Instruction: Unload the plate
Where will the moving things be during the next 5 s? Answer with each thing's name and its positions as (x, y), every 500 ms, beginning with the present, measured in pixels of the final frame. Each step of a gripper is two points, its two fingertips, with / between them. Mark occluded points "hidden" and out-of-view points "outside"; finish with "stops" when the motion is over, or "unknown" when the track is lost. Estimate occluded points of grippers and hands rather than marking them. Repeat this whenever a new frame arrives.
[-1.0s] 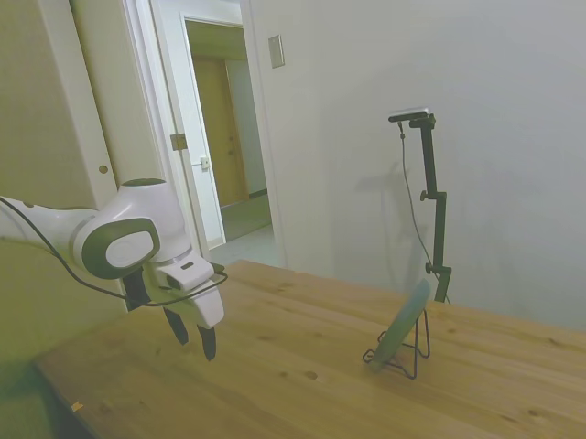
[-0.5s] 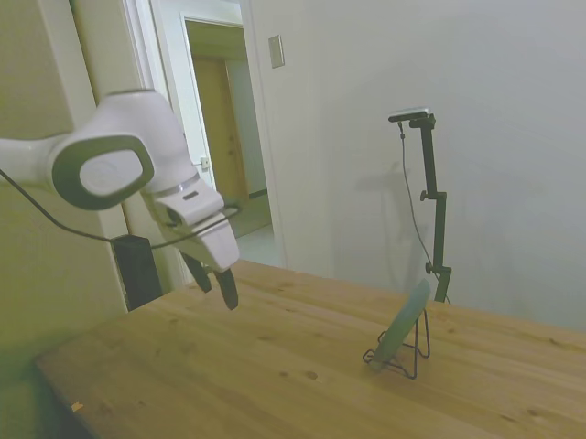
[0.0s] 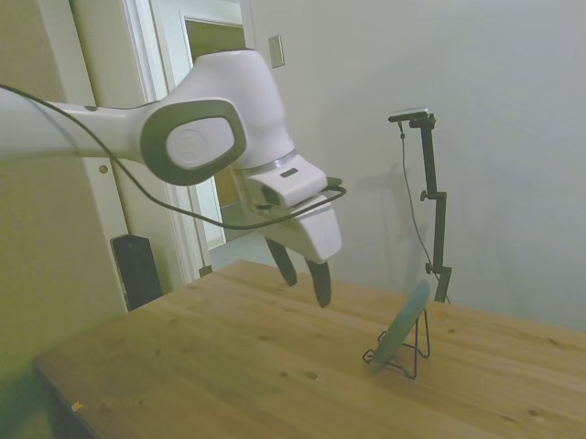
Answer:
green plate: (401, 326) (401, 326) (401, 326) (401, 326) (401, 326) (401, 326) (401, 326) (401, 326) (400, 325) (385, 298) (349, 271)
black wire plate stand: (403, 348) (403, 348) (403, 348) (403, 348) (403, 348) (403, 348) (403, 348) (403, 348) (402, 348) (390, 344) (389, 344)
gripper: (324, 303)/(294, 283) (361, 290)/(328, 274) (407, 284)/(370, 274) (447, 278)/(408, 280) (446, 286)/(407, 286) (438, 290)/(400, 286) (430, 295)/(398, 291) (423, 295)/(407, 293) (416, 295)/(414, 295) (412, 283)/(412, 283) (360, 232)/(360, 232)

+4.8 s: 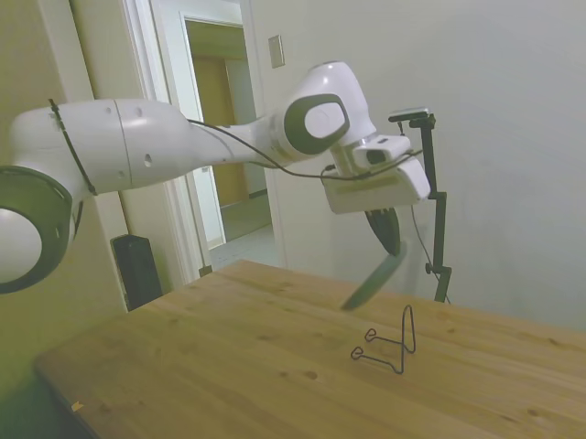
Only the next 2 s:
green plate: (375, 278) (310, 261) (306, 283) (301, 306) (297, 328)
gripper: (392, 248)/(392, 248) (326, 245)/(326, 245) (322, 300)/(322, 300) (325, 333)/(325, 333) (328, 334)/(326, 333)

